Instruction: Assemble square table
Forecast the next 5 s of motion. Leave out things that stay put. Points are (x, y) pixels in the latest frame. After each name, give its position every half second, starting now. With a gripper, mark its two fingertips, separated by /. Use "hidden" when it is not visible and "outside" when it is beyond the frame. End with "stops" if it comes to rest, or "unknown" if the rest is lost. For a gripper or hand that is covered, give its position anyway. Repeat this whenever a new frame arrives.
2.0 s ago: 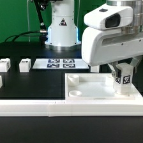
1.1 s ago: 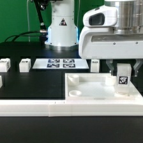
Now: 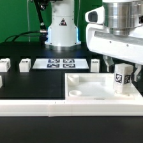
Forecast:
gripper: (114, 73)/(133, 79) (112, 74)/(140, 76) (113, 77)/(140, 75) (115, 80)/(136, 74) (120, 79)/(131, 75) (120, 78)/(129, 76) (118, 77)/(130, 77) (117, 77)/(129, 79) (116, 76)/(129, 80) (111, 75)/(137, 80) (109, 77)/(137, 78)

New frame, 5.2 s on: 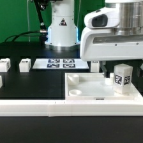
gripper: (110, 77)/(138, 76) (115, 78)/(138, 73) (117, 78)/(132, 73) (120, 77)/(129, 74) (118, 76)/(130, 75) (116, 76)/(128, 77) (116, 75)/(126, 78) (113, 74)/(131, 79) (112, 75)/(140, 77) (112, 77)/(139, 75) (111, 78)/(133, 73)

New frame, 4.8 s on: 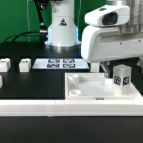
gripper: (112, 77)/(135, 73) (112, 78)/(130, 73) (116, 77)/(126, 75) (115, 77)/(127, 76) (116, 76)/(128, 78) (119, 75)/(127, 79) (119, 74)/(128, 79) (116, 74)/(141, 79) (113, 75)/(141, 76) (112, 77)/(138, 75) (116, 77)/(132, 75)

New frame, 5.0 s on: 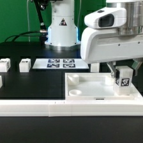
white table leg: (123, 81) (123, 81) (122, 81) (122, 81) (122, 81) (123, 81) (123, 81) (123, 81) (123, 81) (123, 81) (119, 81)
gripper: (116, 77)/(132, 75) (117, 77)/(129, 76) (117, 76)/(129, 77) (118, 75)/(128, 78) (119, 75)/(126, 79) (115, 72)/(134, 80) (113, 75)/(140, 78) (112, 76)/(140, 76) (116, 78)/(132, 76) (118, 78)/(129, 77) (114, 77)/(126, 78)

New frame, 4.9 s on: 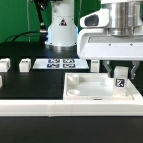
white table leg: (120, 81) (111, 81) stops
white square tabletop: (96, 87) (89, 86) stops
gripper: (115, 77)/(128, 78) (107, 76)/(118, 79) (106, 72)/(126, 75) (105, 64)/(133, 66) (105, 63)/(133, 65) (101, 62)/(129, 61) (101, 62)/(128, 61) (95, 56)/(120, 55) (90, 56)/(113, 56) (83, 56)/(104, 57) (82, 57)/(102, 57)

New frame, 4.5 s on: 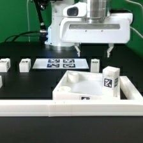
gripper: (83, 56)/(104, 57) (82, 57)/(102, 57) (83, 58)/(102, 58) (83, 57)/(102, 58) (86, 58)/(105, 57) (84, 57)/(103, 57) (85, 59)/(103, 60) (86, 63)/(104, 63) (85, 64)/(102, 63) (85, 64)/(102, 63) (88, 64)/(99, 64)

